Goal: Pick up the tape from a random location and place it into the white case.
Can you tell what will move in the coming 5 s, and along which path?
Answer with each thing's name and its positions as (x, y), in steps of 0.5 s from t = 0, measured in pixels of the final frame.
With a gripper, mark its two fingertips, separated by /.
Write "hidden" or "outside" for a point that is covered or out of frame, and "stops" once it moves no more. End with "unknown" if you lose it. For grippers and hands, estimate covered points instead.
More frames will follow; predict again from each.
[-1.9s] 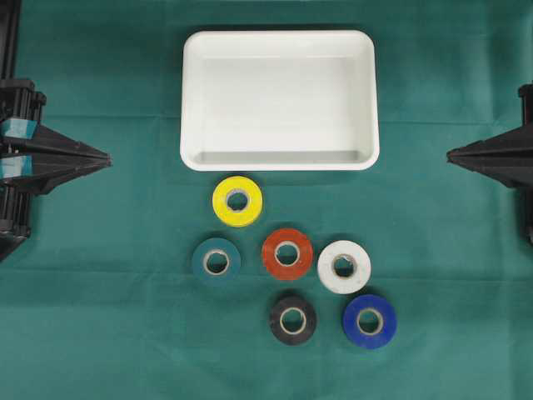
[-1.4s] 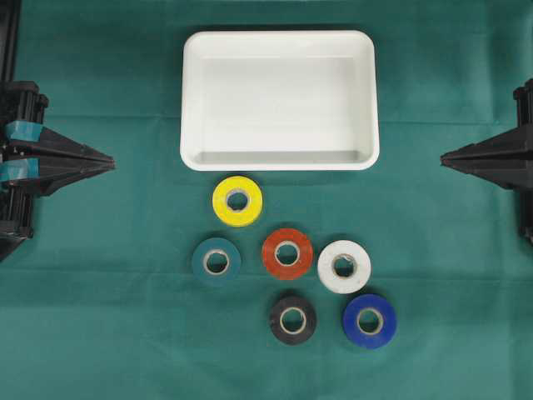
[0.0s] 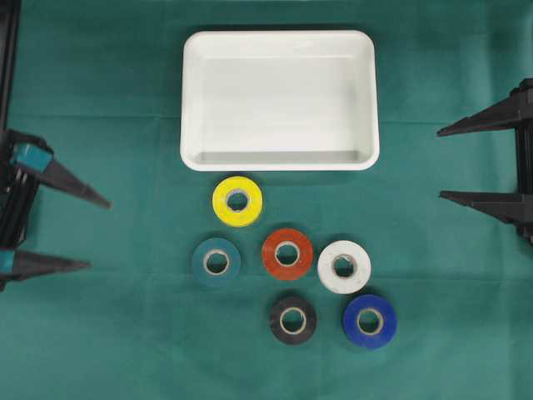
robot's left gripper: (112, 201)/(85, 277) (117, 218)/(86, 294) (197, 246)/(169, 323) (290, 280)/(264, 361) (316, 294)/(293, 374) (309, 311)/(291, 386) (305, 309)/(288, 383) (305, 309)/(288, 383) (306, 309)/(289, 383) (295, 305)/(283, 373) (296, 308)/(285, 371)
robot's right gripper: (449, 201)/(442, 127) (447, 202)/(440, 128) (445, 202)/(438, 129) (444, 203)/(437, 129) (444, 202)/(437, 129) (443, 202)/(436, 129) (443, 203)/(436, 129) (443, 203)/(436, 129) (442, 203)/(436, 129) (440, 203)/(433, 130) (435, 205)/(429, 133)

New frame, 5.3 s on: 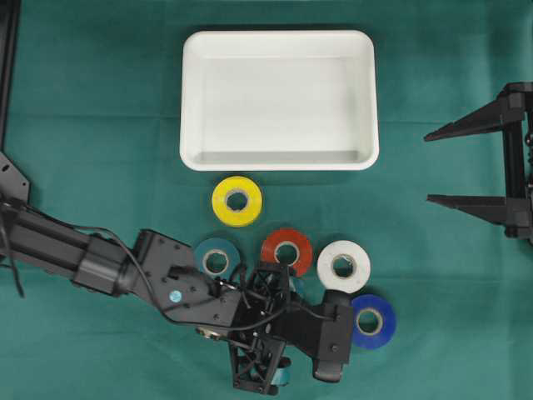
black tape roll: hidden hidden (292, 320) (292, 320) (292, 321) (292, 321) (292, 322) (293, 323) (293, 323) (293, 322) (287, 234)
robot's left gripper: (298, 309)/(288, 369) (301, 315)/(291, 372) (301, 326)/(295, 362) (299, 337)/(297, 348) (296, 339)/(294, 351) (296, 340)/(294, 353) (300, 340)/(298, 354) (298, 342)/(295, 357) (298, 342)/(295, 357) (298, 342)/(296, 357) (301, 283)/(300, 298)

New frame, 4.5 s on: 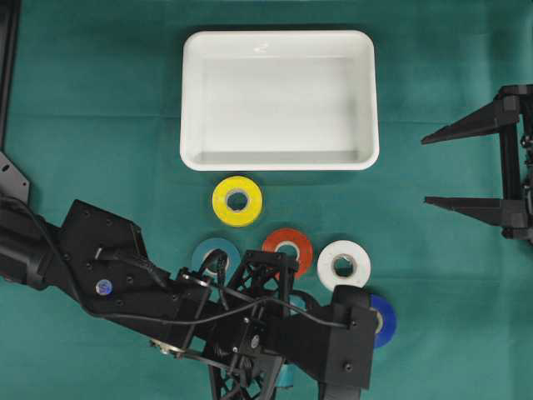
black tape roll: (293, 323) (287, 234) (280, 146) (273, 78) (271, 54) (271, 55) (272, 60) (276, 78) (276, 89) (276, 100) (276, 107)
robot's left gripper: (298, 342)/(296, 357) (301, 284)/(300, 298) (287, 159)/(289, 172) (282, 78)/(285, 89) (279, 61)/(282, 73) (278, 63)/(281, 75) (279, 68)/(282, 80) (285, 88)/(288, 98) (283, 103)/(286, 113) (283, 107)/(286, 116) (279, 90)/(292, 137)

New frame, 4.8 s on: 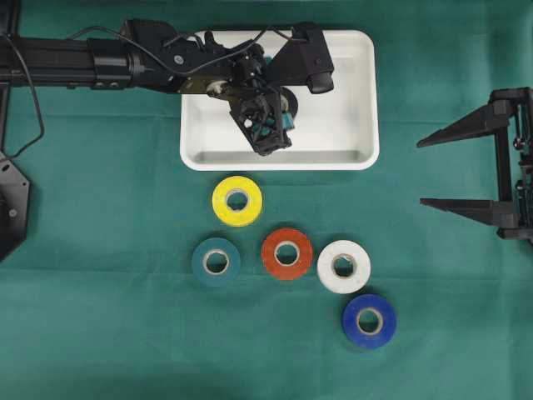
robot's left gripper: (280, 96)/(290, 132) (280, 87)/(293, 135) (282, 52)/(294, 110) (286, 67)/(294, 128) (287, 116)/(287, 180) (228, 105)/(228, 175) (144, 102)/(144, 175) (137, 107)/(137, 179) (138, 106)/(138, 178) (139, 106)/(139, 178) (142, 114)/(140, 187)
robot's right gripper: (426, 208)/(420, 139) (426, 208)/(420, 139) (426, 206)/(420, 137) (426, 206)/(420, 136) (426, 205)/(420, 135) (427, 203)/(421, 132) (425, 194)/(421, 123) (425, 194)/(422, 122) (425, 201)/(420, 131) (422, 205)/(417, 136) (341, 208)/(338, 139)

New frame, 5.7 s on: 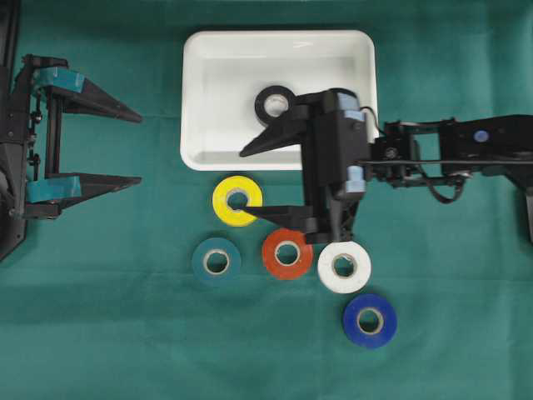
robot's right gripper: (244, 215)/(243, 147) (226, 218)/(225, 150) (240, 224)/(239, 162) (245, 231)/(243, 171) (245, 231)/(243, 171) (245, 231)/(243, 170) (244, 232)/(242, 173) (237, 238)/(236, 182) (236, 246)/(234, 194) (238, 247)/(236, 197) (235, 230)/(234, 210)

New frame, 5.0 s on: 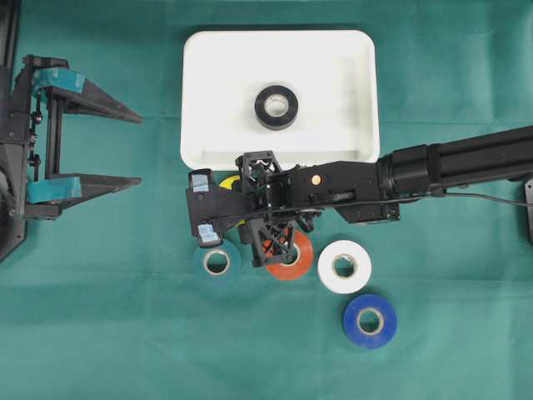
yellow tape roll: (237, 201) (237, 201) (237, 198) (236, 186) (236, 167) (238, 155) (238, 152) (242, 152) (264, 148) (289, 133) (315, 119)
robot's right gripper: (235, 230)/(234, 210) (236, 230)/(235, 210) (239, 228)/(238, 208) (232, 220)/(230, 198) (237, 201)/(235, 176) (240, 190)/(238, 163) (240, 190)/(239, 163) (240, 190)/(238, 163) (267, 190)/(266, 164) (319, 190)/(318, 164) (329, 185)/(328, 159)

